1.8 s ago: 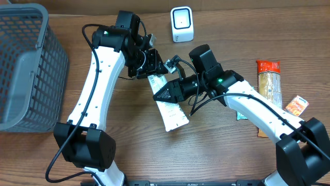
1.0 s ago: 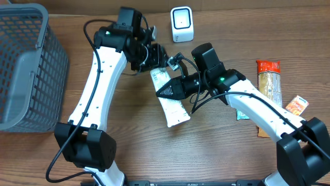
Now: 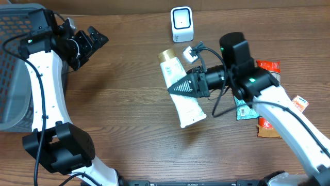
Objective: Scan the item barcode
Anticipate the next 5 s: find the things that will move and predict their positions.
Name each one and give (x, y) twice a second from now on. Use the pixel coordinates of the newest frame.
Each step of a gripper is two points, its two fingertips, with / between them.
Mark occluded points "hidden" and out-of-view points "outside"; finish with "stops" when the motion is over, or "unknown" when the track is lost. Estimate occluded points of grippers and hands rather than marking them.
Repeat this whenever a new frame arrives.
white tube with gold cap: (180, 88) (181, 94) (183, 94) (189, 87) (196, 47) (190, 31) (189, 24) (192, 22) (194, 20) stops
robot's left gripper: (90, 57)/(106, 40) (82, 59)/(100, 43) stops
robot's right gripper: (170, 90)/(170, 89) (174, 99)/(174, 96) (170, 99)/(170, 97) (176, 94)/(178, 92) (185, 50)/(190, 47) (186, 33)/(190, 29) (187, 23)/(190, 19) (199, 18)/(201, 14) (200, 17)/(202, 14) (191, 20)/(193, 17) (195, 22)/(196, 19)

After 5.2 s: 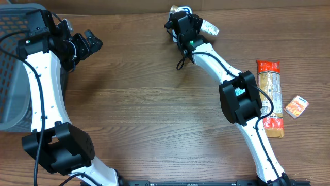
white tube with gold cap: (194, 20) (198, 24) (250, 47) (260, 83) (257, 82) stops
robot's right gripper: (196, 20)/(197, 17) (201, 23)/(203, 20) (256, 50)/(260, 49) (253, 82)/(270, 82) (256, 54)/(285, 55) (256, 52)/(284, 54) (255, 52)/(284, 54) (255, 51)/(284, 53) (280, 36)/(318, 40) (324, 65)/outside outside

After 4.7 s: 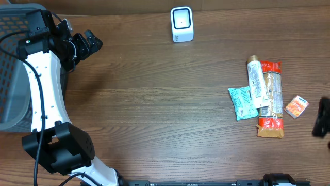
robot's left gripper: (81, 59)/(100, 44) (81, 59)/(100, 44) (81, 59)/(100, 44) (81, 59)/(100, 44) (81, 59)/(100, 44) (81, 59)/(100, 44) (81, 59)/(100, 44) (81, 59)/(100, 44) (81, 59)/(100, 44) (76, 49)/(99, 35) (77, 51)/(110, 45)
robot's right gripper: (324, 97)/outside outside outside (303, 103)/outside (272, 103)/(308, 96) (255, 104)/(283, 100) (253, 106)/(280, 103) stops

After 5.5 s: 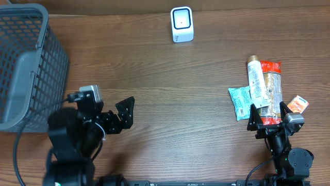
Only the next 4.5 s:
robot's left gripper: (103, 102)/(130, 99) (97, 92)/(128, 99) (103, 101)/(131, 106) (102, 110)/(127, 108) stops

